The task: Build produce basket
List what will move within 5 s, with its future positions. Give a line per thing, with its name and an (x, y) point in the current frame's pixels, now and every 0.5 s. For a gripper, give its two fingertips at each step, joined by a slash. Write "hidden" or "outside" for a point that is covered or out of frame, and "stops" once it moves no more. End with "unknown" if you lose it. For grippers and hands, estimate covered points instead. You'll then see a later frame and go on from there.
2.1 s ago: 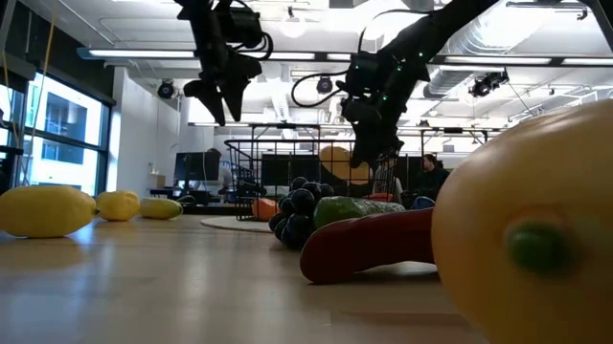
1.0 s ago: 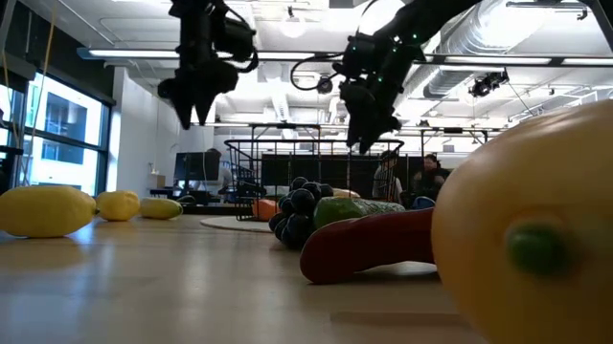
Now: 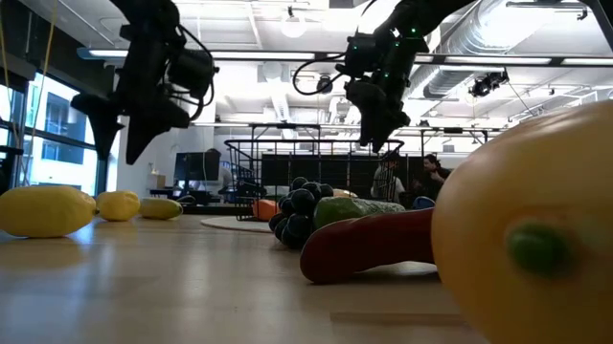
small yellow lemon: (118, 205) (117, 205) (116, 204) (125, 199) (164, 164) (203, 130) (236, 118) (264, 121) (271, 157) (273, 188) (274, 206)
robot's left gripper: (102, 160)/(127, 164) (105, 185)/(134, 188) (102, 197)/(132, 202) (101, 202)/(124, 208) (124, 194)/(138, 197) (188, 134)/(200, 132) (239, 106)/(247, 102) (262, 126)/(269, 122) (266, 158)/(274, 156) (264, 165)/(275, 163) (270, 155)/(282, 152)
robot's right gripper: (364, 145)/(374, 150) (364, 145)/(374, 150) (365, 145)/(374, 150) (366, 141)/(375, 146) (363, 130)/(373, 136) (360, 129)/(373, 136) (365, 116)/(381, 122) (377, 99)/(395, 106) (380, 101)/(399, 107) (387, 103)/(405, 108) (397, 77)/(415, 85)

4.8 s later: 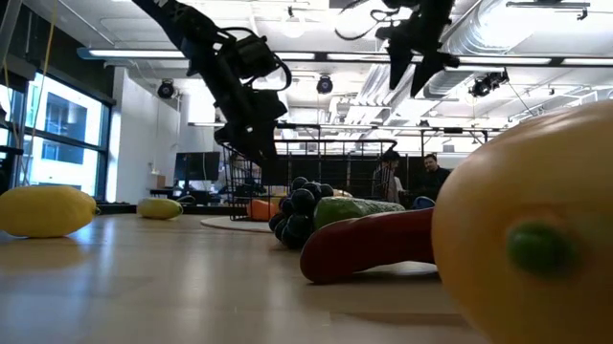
red chili pepper: (393, 243) (393, 243) (393, 243) (393, 243) (393, 243) (393, 243) (393, 243) (393, 243) (396, 215) (405, 147) (354, 82)
robot's left gripper: (263, 165)/(275, 162) (280, 135)/(290, 131) (279, 109)/(287, 108) (260, 110)/(266, 104) (242, 91)/(249, 80) (208, 80)/(212, 66) (189, 79)/(190, 67) (181, 81)/(182, 70) (181, 81)/(182, 70) (177, 84)/(177, 76) (176, 85)/(177, 78)
robot's right gripper: (393, 89)/(411, 95) (405, 72)/(423, 80) (429, 71)/(450, 81) (442, 49)/(460, 69) (441, 17)/(439, 53) (458, 31)/(431, 72) (504, 94)/(443, 132) (522, 214)/(451, 222) (511, 250)/(497, 250) (486, 170)/(478, 173) (389, 97)/(387, 100)

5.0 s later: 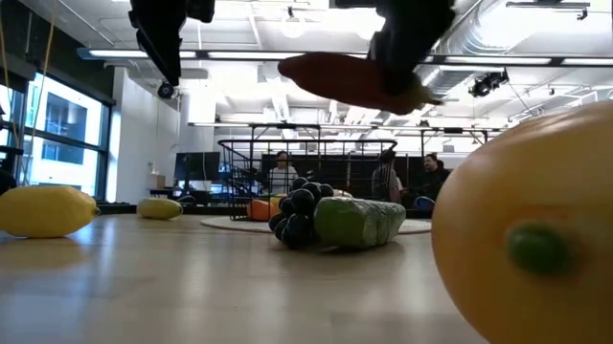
red chili pepper: (354, 82) (341, 97) (337, 123) (343, 150) (354, 176) hidden hidden hidden hidden hidden hidden
large yellow lemon: (45, 211) (45, 211) (45, 211) (45, 211) (45, 211) (45, 211) (45, 211) (45, 211) (45, 211) (49, 208) (72, 191)
robot's left gripper: (176, 85)/(177, 78) (175, 85)/(175, 76) (176, 85)/(175, 77) (178, 85)/(177, 79) (176, 85)/(175, 77) (162, 89)/(163, 76) (148, 79)/(146, 58) (105, 108)/(84, 88) (69, 144)/(38, 132) (65, 176)/(33, 171) (70, 208)/(41, 209)
robot's right gripper: (389, 97)/(387, 100) (357, 104)/(358, 105) (353, 123)/(354, 124) (350, 162)/(351, 164) (351, 167)/(355, 170) (361, 161)/(373, 168) (358, 131)/(369, 141) (364, 120)/(374, 130) stops

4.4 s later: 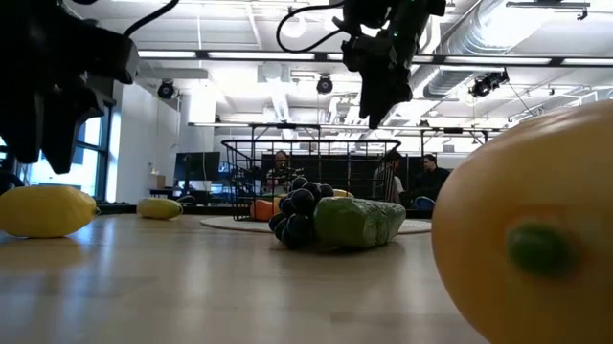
large yellow lemon: (45, 211) (67, 195) (90, 178) (112, 161) (185, 120) (259, 79) (271, 114) (274, 143) (271, 164) (266, 183) (262, 202)
robot's left gripper: (62, 172)/(29, 164) (67, 201)/(38, 200) (63, 230)/(34, 238) (112, 187)/(109, 182) (225, 118)/(231, 109) (265, 95)/(272, 88) (277, 124)/(286, 119) (274, 163)/(284, 160) (271, 166)/(284, 162) (276, 158)/(290, 153) (274, 124)/(285, 123)
robot's right gripper: (363, 118)/(372, 127) (362, 118)/(371, 127) (362, 118)/(372, 127) (362, 110)/(372, 119) (368, 90)/(382, 98) (373, 95)/(389, 102) (385, 103)/(403, 106) (405, 112)/(422, 113) (416, 118)/(433, 119) (421, 120)/(437, 120) (435, 111)/(452, 112)

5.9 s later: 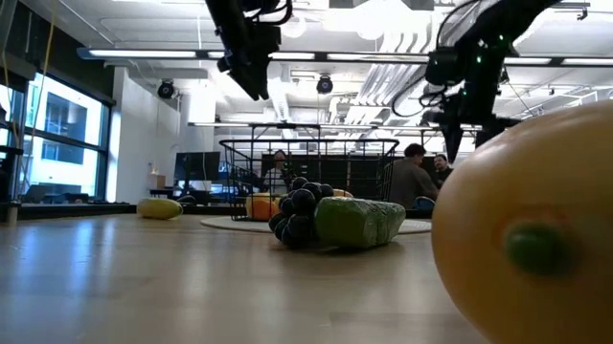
robot's right gripper: (451, 162)/(473, 163) (459, 189)/(483, 191) (463, 199)/(488, 201) (468, 208)/(485, 208) (476, 216)/(487, 216) (480, 211)/(485, 211) (454, 160)/(454, 160) (450, 150)/(457, 152) (454, 169)/(478, 173) (461, 203)/(489, 203) (463, 220)/(487, 219)

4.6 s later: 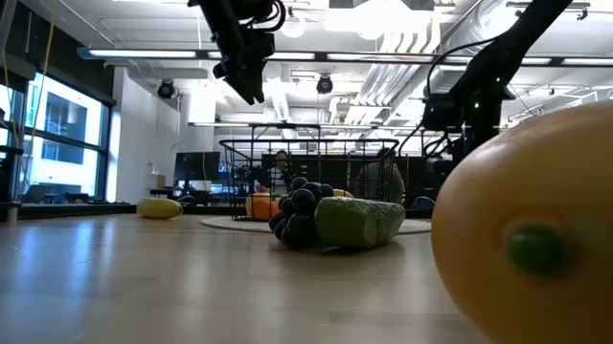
orange carrot: hidden hidden hidden (435, 142) (394, 94) (354, 74) (320, 102) (300, 139) (289, 160) (284, 165) (286, 180)
robot's left gripper: (253, 104)/(261, 102) (253, 104)/(261, 102) (253, 104)/(261, 102) (244, 107)/(252, 106) (224, 113)/(233, 112) (207, 114)/(216, 112) (200, 108)/(209, 105) (200, 108)/(209, 105) (201, 108)/(210, 105) (201, 108)/(210, 105) (203, 108)/(214, 101)
robot's right gripper: (461, 207)/(489, 207) (466, 219)/(484, 219) (458, 203)/(466, 203) (425, 137)/(432, 141) (378, 83)/(382, 89) (348, 68)/(352, 74) (309, 101)/(314, 106) (295, 139)/(301, 144) (289, 160)/(295, 165) (279, 151)/(293, 164) (280, 133)/(296, 150)

